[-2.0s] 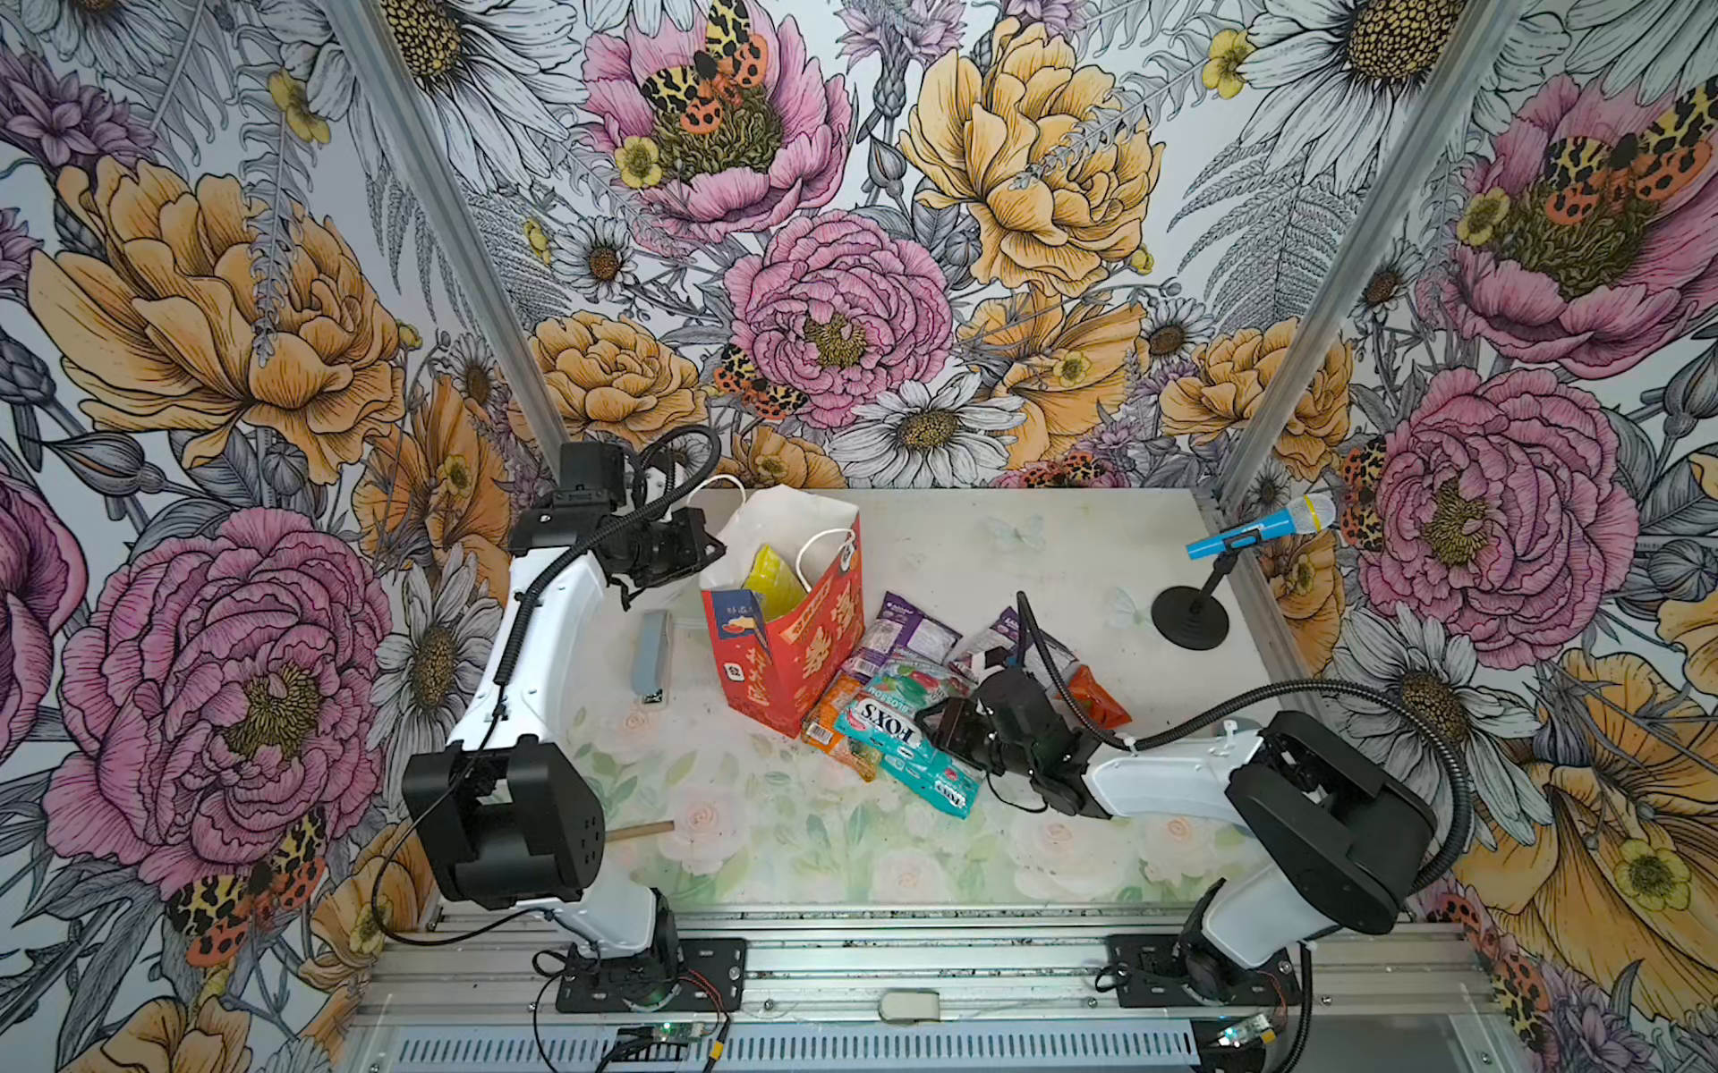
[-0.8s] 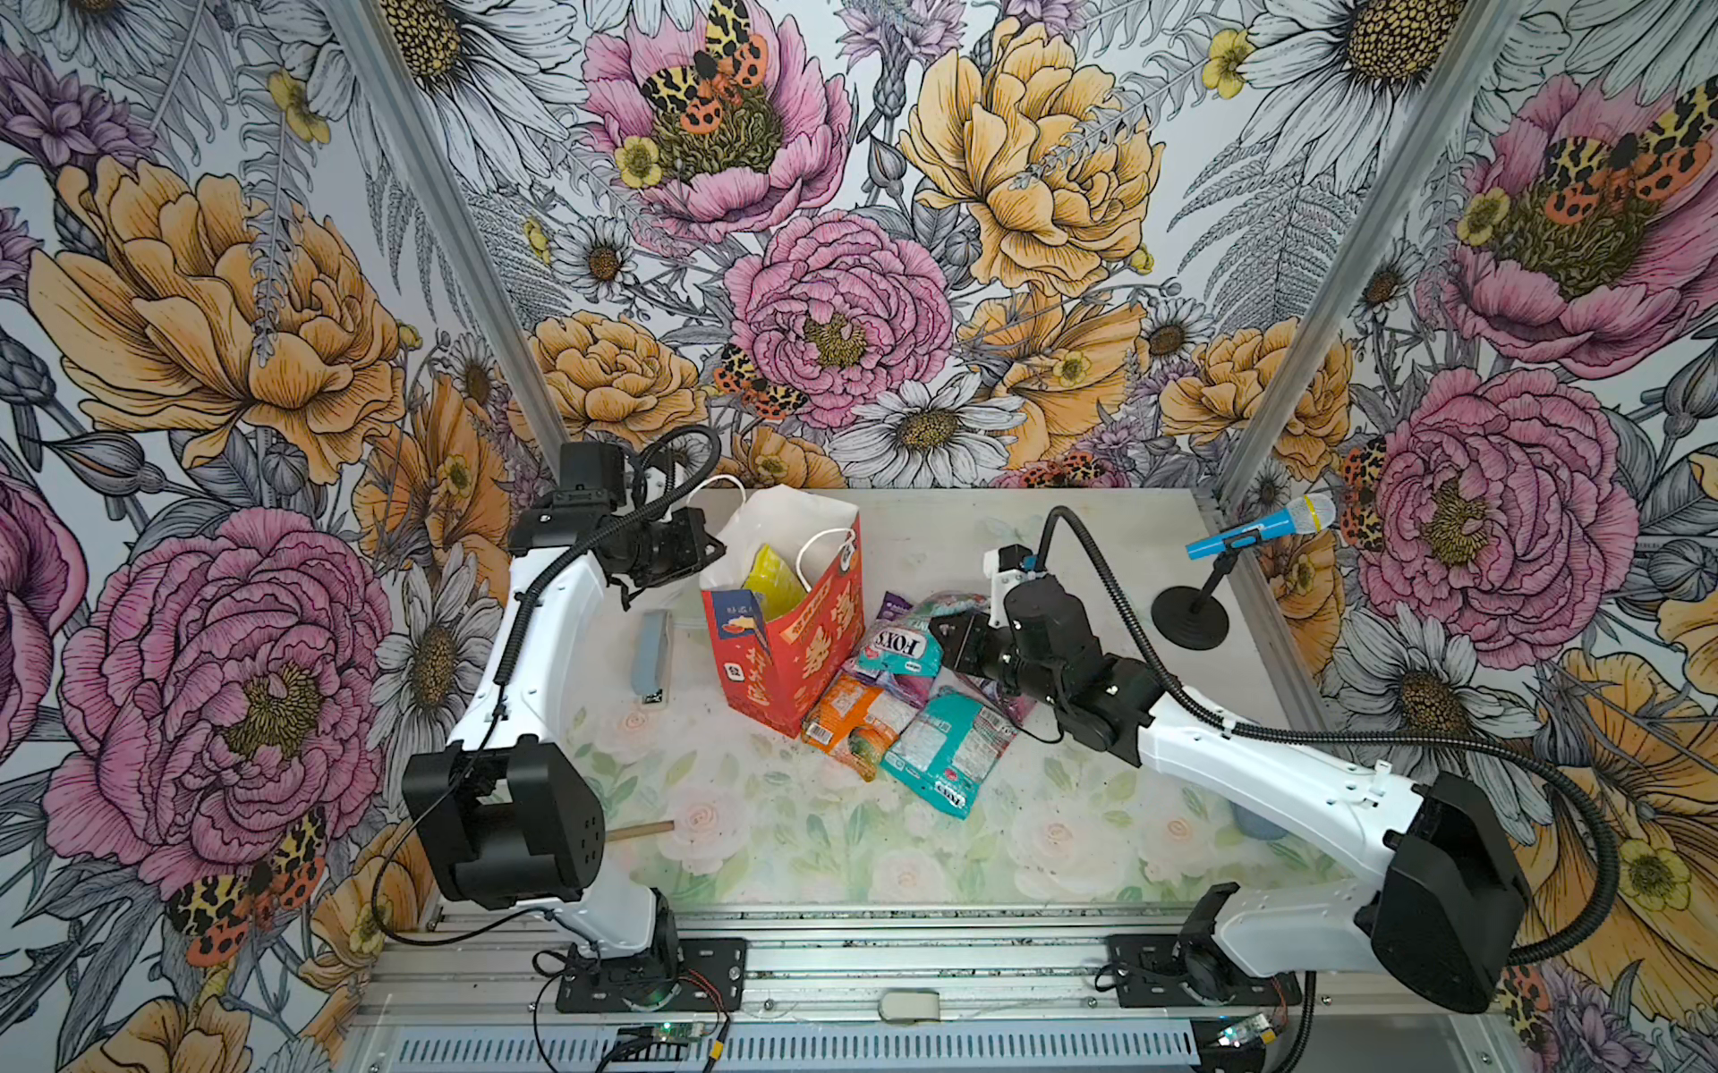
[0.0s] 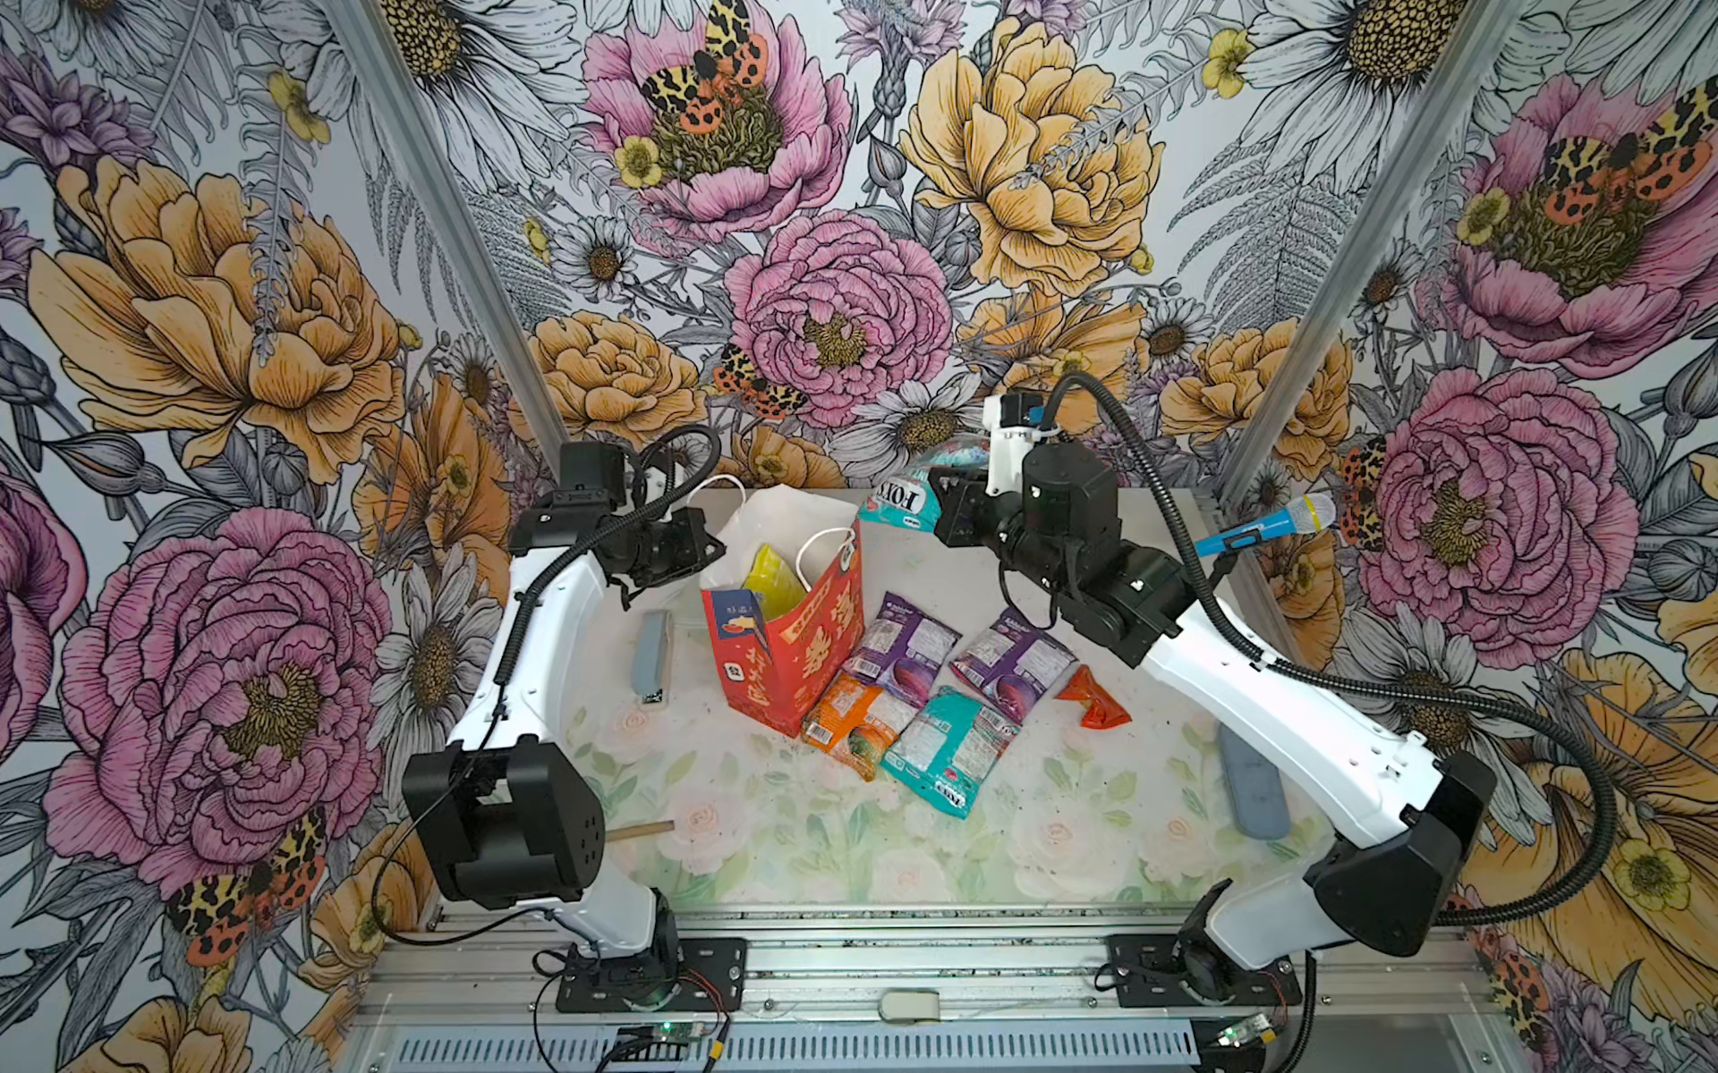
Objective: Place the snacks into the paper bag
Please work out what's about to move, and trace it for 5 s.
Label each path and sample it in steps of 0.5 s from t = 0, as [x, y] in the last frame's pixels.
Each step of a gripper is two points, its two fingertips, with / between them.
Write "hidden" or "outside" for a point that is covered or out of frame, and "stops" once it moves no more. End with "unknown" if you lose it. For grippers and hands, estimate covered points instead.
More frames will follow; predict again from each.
teal Fox's candy packet: [918, 496] [878, 452] [813, 504] [796, 531] [784, 550] [781, 567] [783, 584] [787, 601] stops
right gripper: [929, 475]/[931, 486] [888, 436]/[890, 447] [814, 481]/[817, 491] [793, 509]/[795, 520] [781, 527]/[783, 538] [774, 536]/[788, 560] [809, 525]/[831, 567] [872, 502]/[897, 561] [991, 663]/[1001, 708] [996, 735]/[999, 767] [966, 743]/[972, 773]

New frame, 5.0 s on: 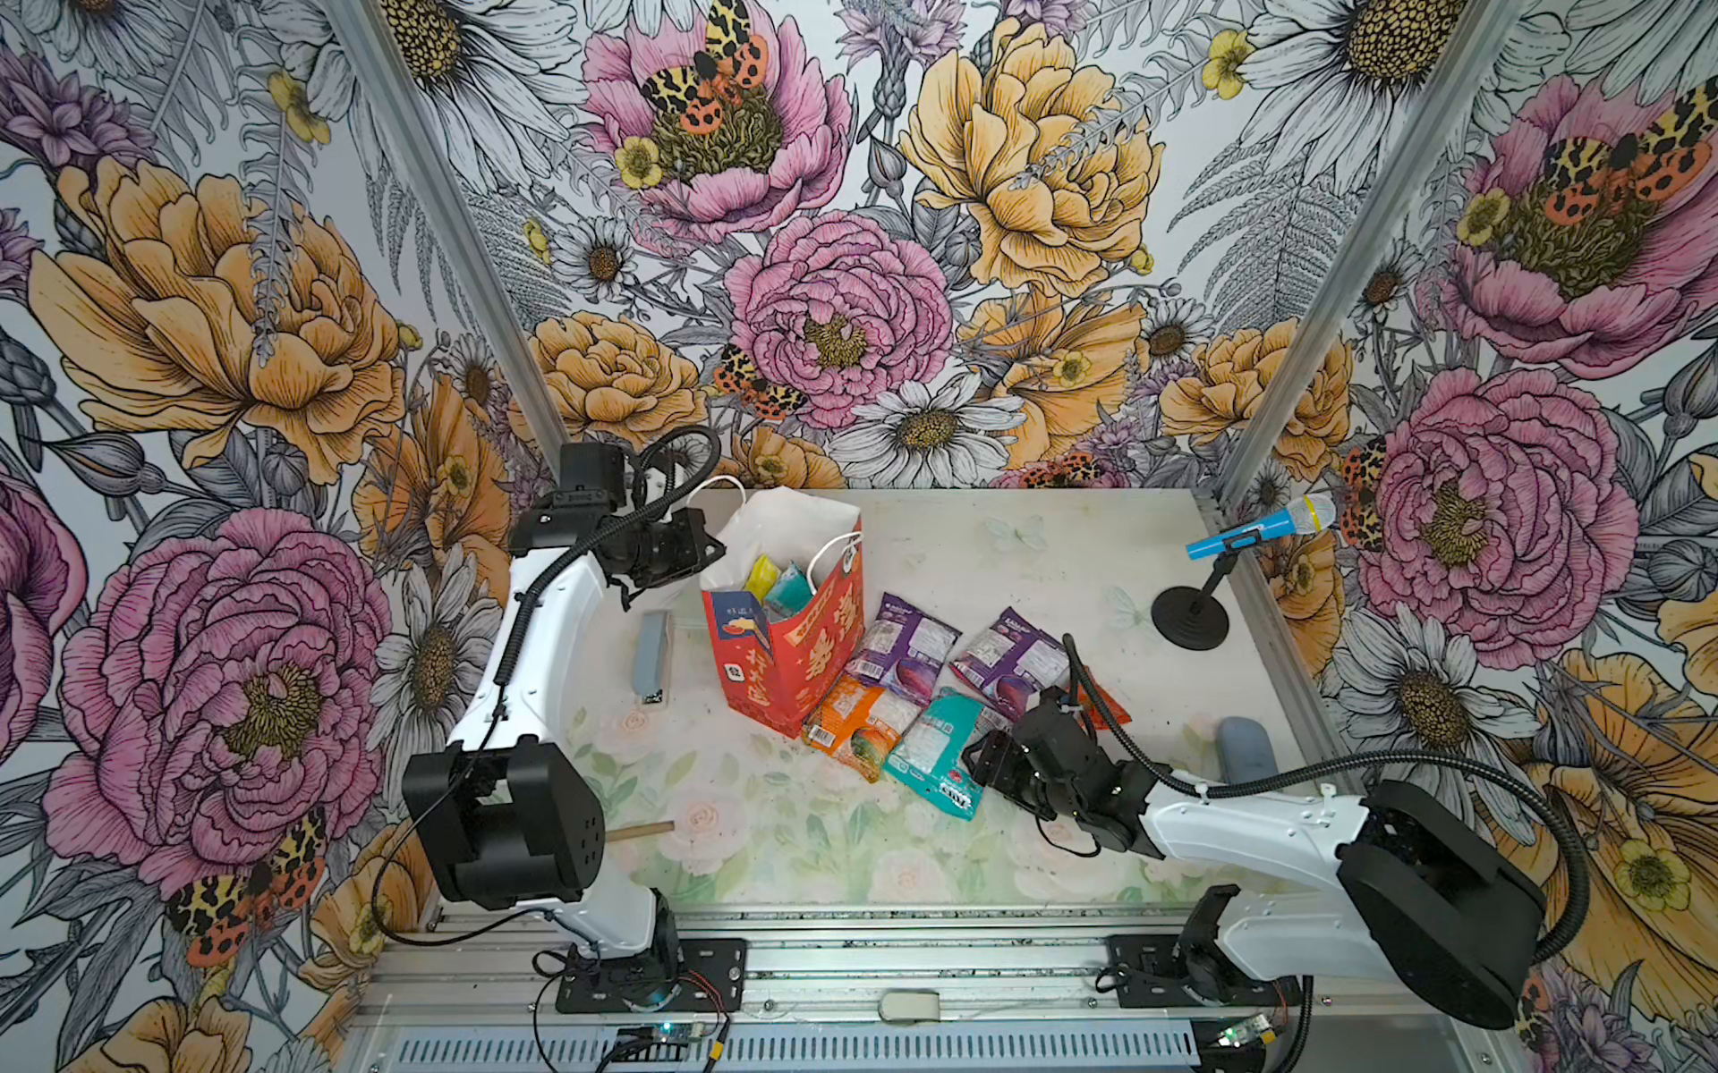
teal snack pouch: [948, 751] [945, 746] [947, 741] [972, 732] [974, 655] [956, 534] [916, 447] [858, 428] [808, 473] [797, 518] [784, 536]
right gripper: [966, 743]/[972, 773] [945, 735]/[953, 759] [953, 738]/[956, 749] [980, 727]/[983, 738] [981, 653]/[984, 664] [960, 538]/[963, 549] [919, 455]/[922, 466] [863, 432]/[865, 443] [811, 474]/[814, 485] [800, 512]/[803, 523] [784, 530]/[787, 541]

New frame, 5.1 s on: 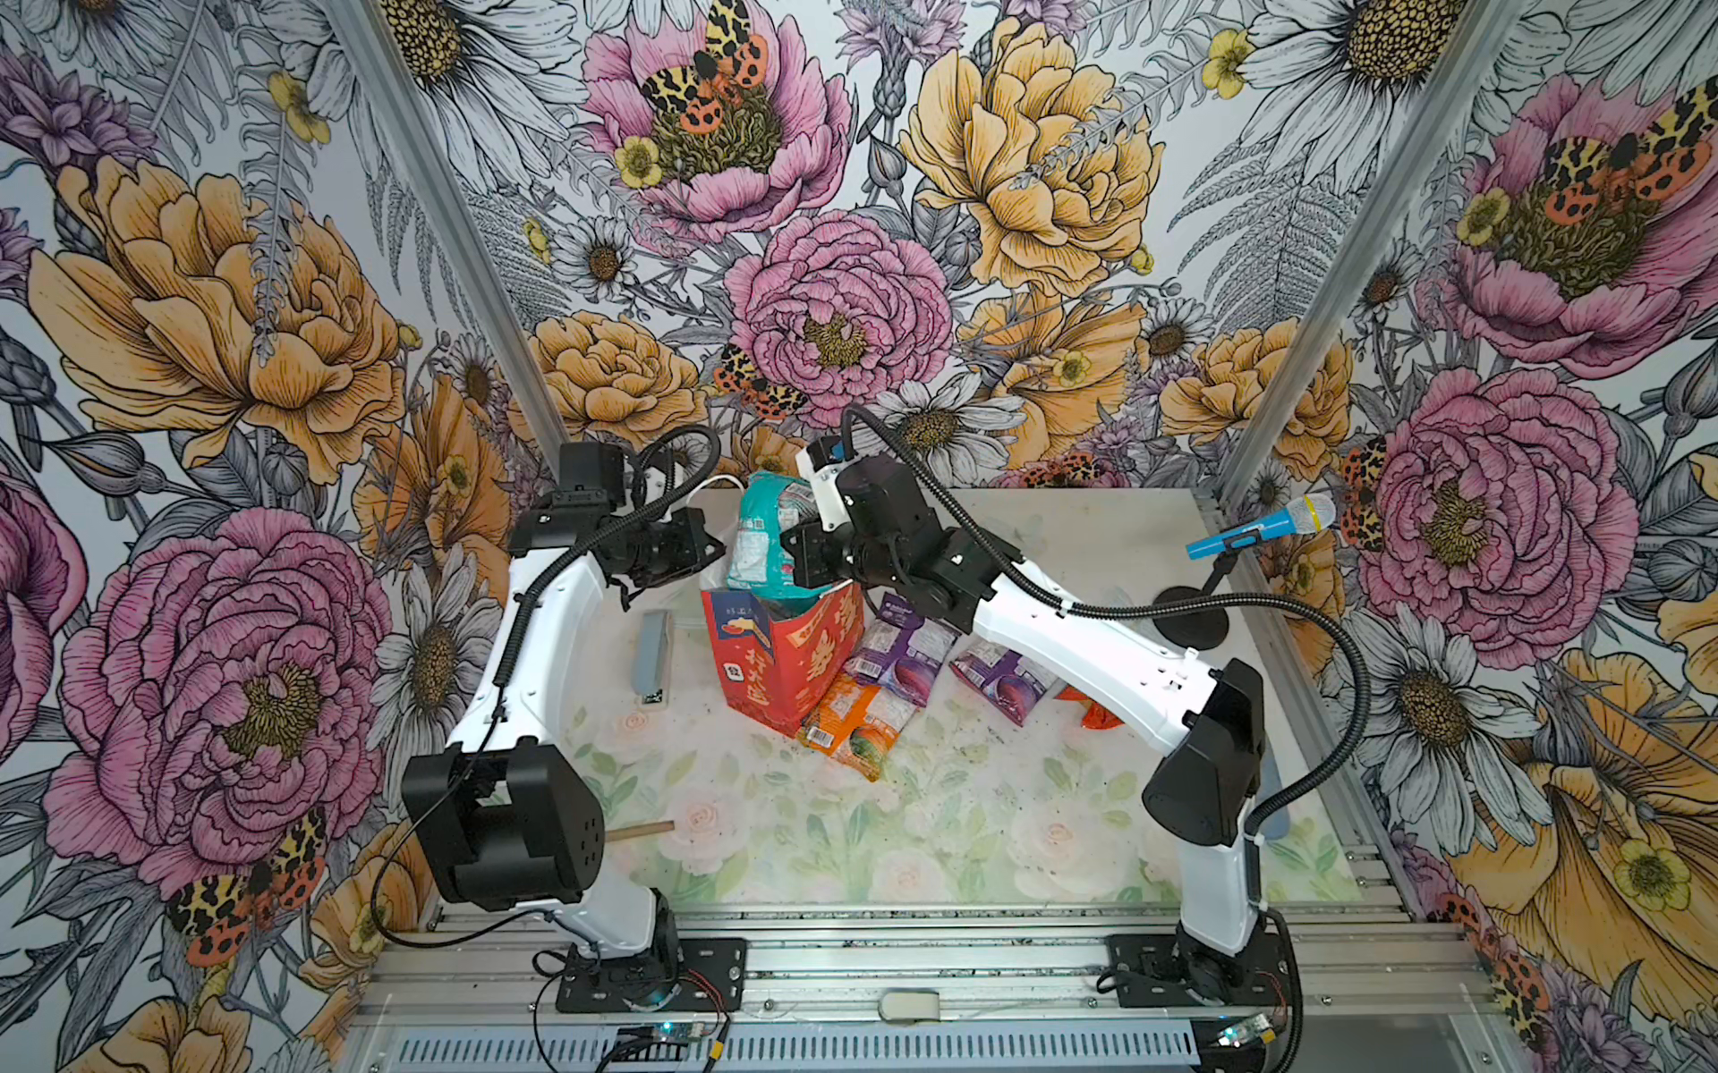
teal snack pouch: [781, 539] [787, 577] [792, 604] stops
purple snack packet: [1012, 663] [1012, 663] [1012, 663] [1012, 663] [1012, 663] [1012, 663] [1011, 662] [1007, 660] [999, 652] [1017, 633] [1012, 587]
right gripper: [781, 534]/[784, 545] [765, 539]/[789, 579] [781, 499]/[811, 555] [948, 550]/[961, 604] [1031, 679]/[1034, 719] [1025, 687]/[1020, 719] [1014, 672]/[1012, 702] [1007, 663]/[1007, 687] [1009, 668]/[1012, 679] [1020, 630]/[1023, 641] [1015, 585]/[1017, 596]

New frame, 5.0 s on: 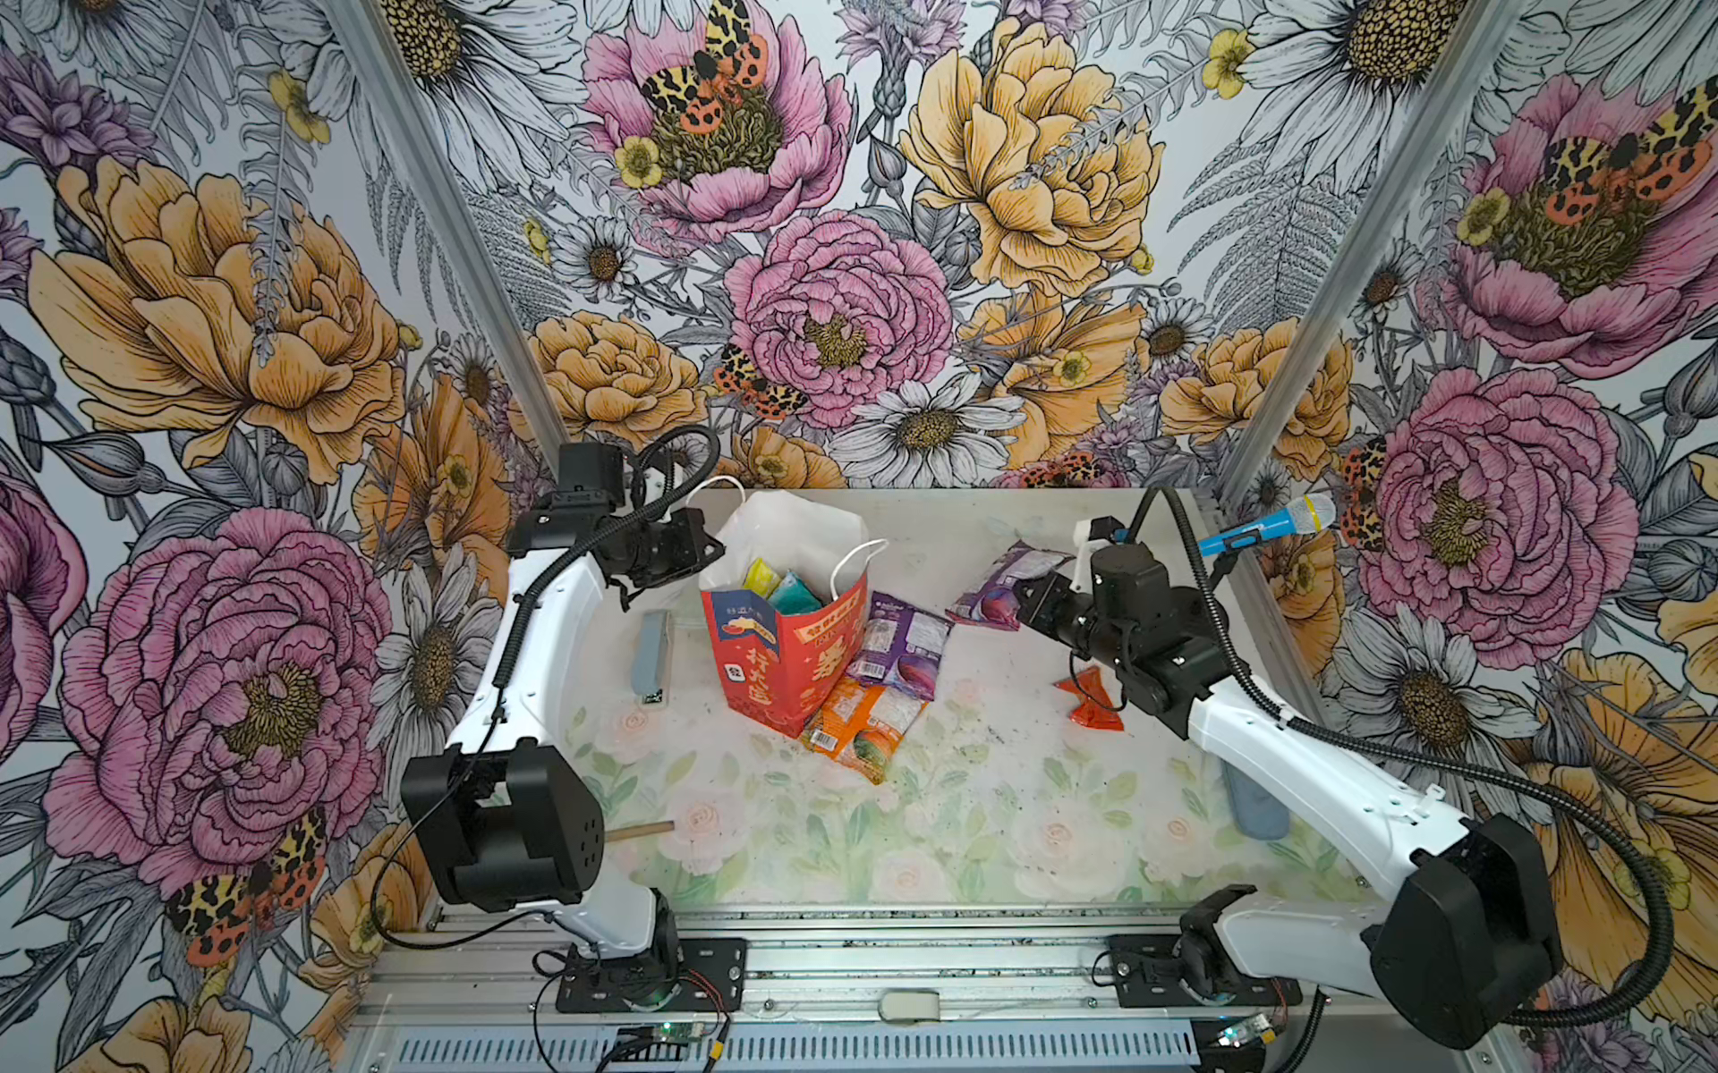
purple snack packet: [1012, 587] [958, 480] [891, 435] [865, 467] [839, 499] [813, 531] [787, 564] [800, 591] stops
right gripper: [1015, 585]/[1017, 596] [961, 472]/[964, 483] [889, 424]/[891, 435] [860, 457]/[863, 468] [831, 490]/[834, 501] [803, 523]/[805, 534] [768, 556]/[774, 572] [775, 542]/[798, 582] [822, 529]/[849, 586] [906, 628]/[919, 675] [919, 707]/[925, 743]

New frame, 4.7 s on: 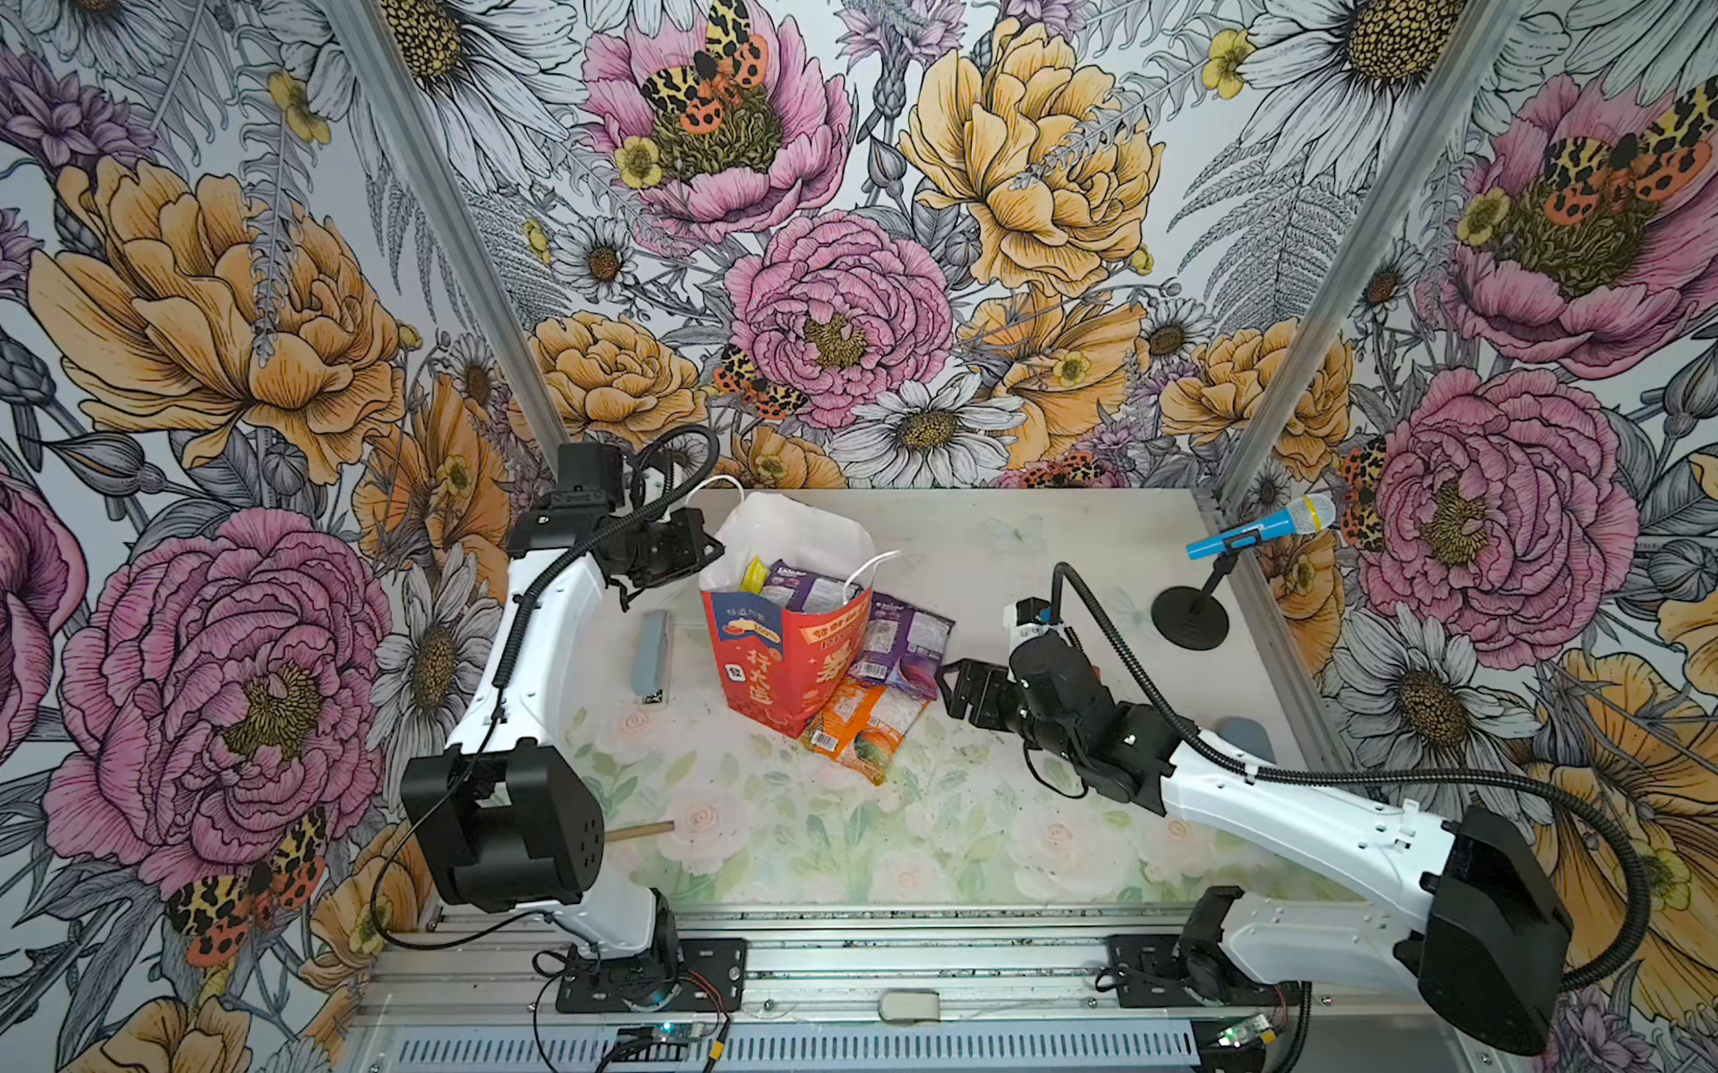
orange snack packet: [862, 724] [862, 724] [860, 724] [859, 724] [879, 731] [917, 741] [985, 728] [1014, 646] [990, 538] [940, 465] [865, 455]
right gripper: [940, 668]/[948, 711] [905, 732]/[910, 765] [886, 735]/[894, 762] [867, 738]/[878, 759] [887, 745]/[892, 758] [922, 750]/[925, 760] [981, 731]/[984, 742] [1006, 653]/[1008, 664] [982, 555]/[985, 566] [933, 483]/[935, 494] [860, 468]/[863, 478]

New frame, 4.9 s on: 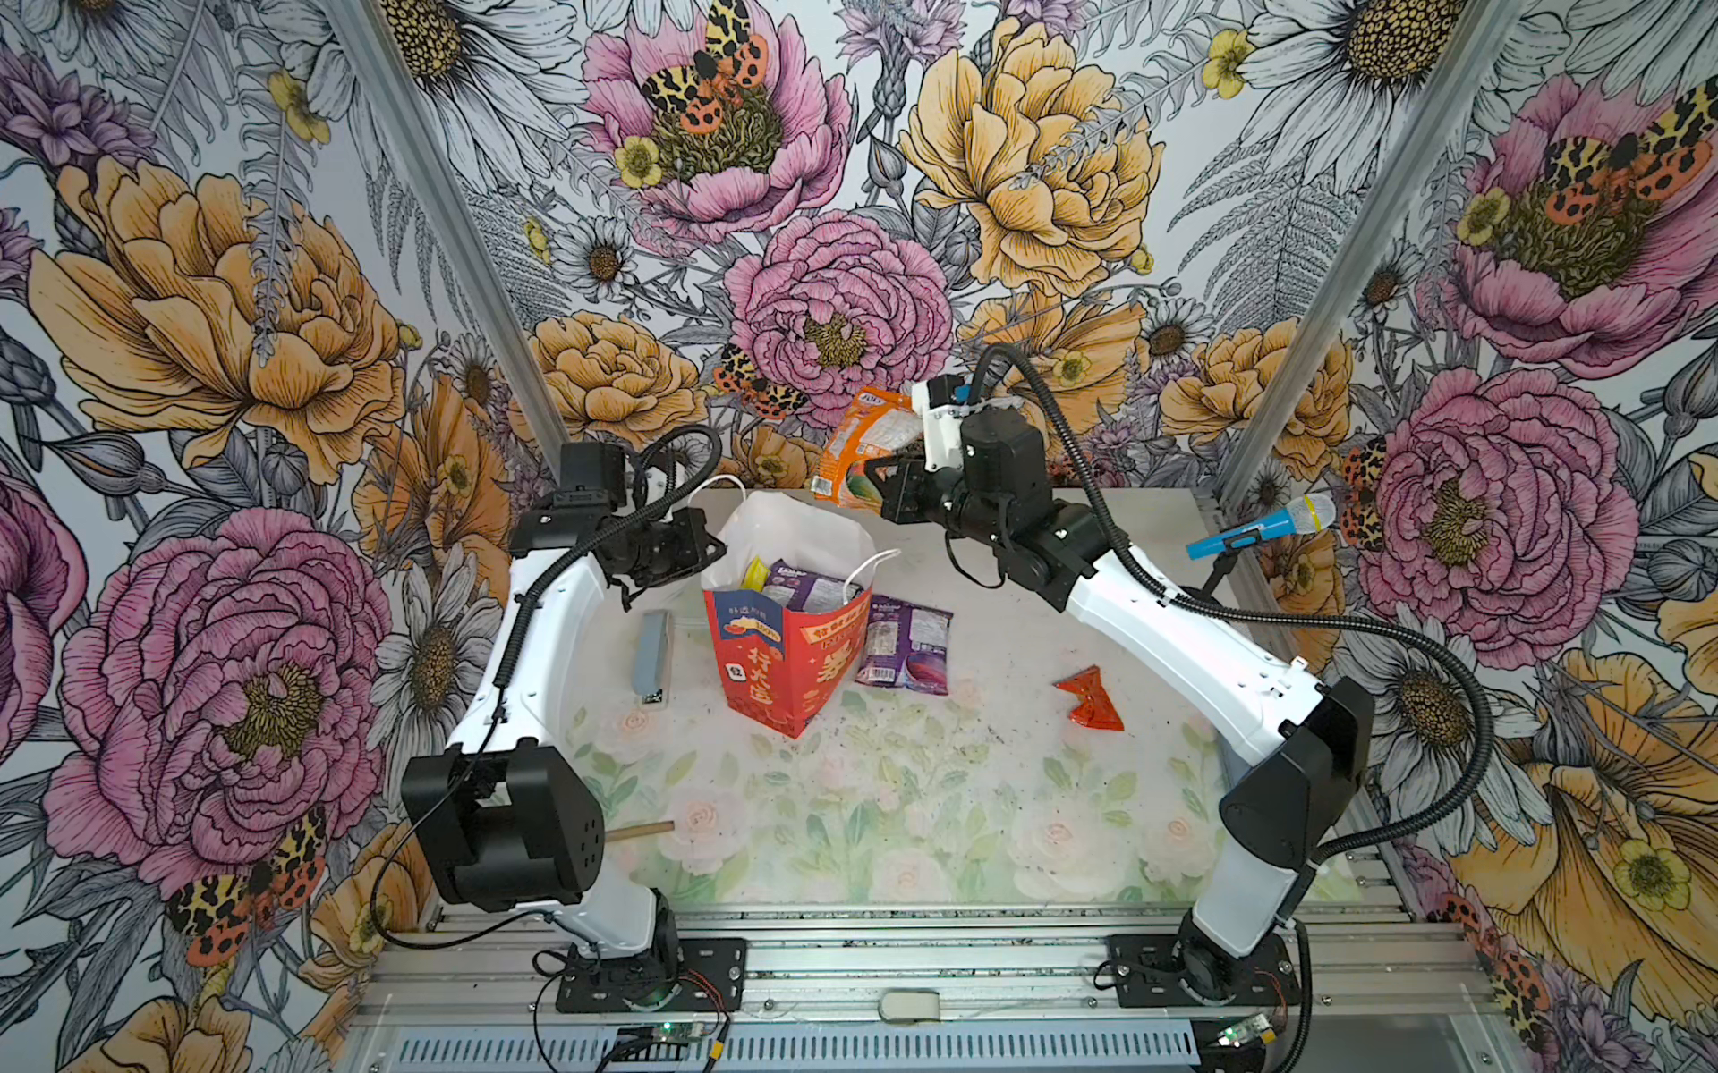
orange snack packet: [870, 451] [837, 480] [805, 513] [783, 550] [795, 567] [809, 585] stops
right gripper: [864, 464]/[867, 475] [833, 492]/[836, 503] [803, 523]/[805, 534] [778, 555]/[783, 569] [797, 536]/[812, 569] [843, 501]/[865, 551] [915, 533]/[934, 587] [966, 612]/[972, 656] [948, 638]/[947, 674] [926, 633]/[924, 665] [915, 633]/[915, 660]

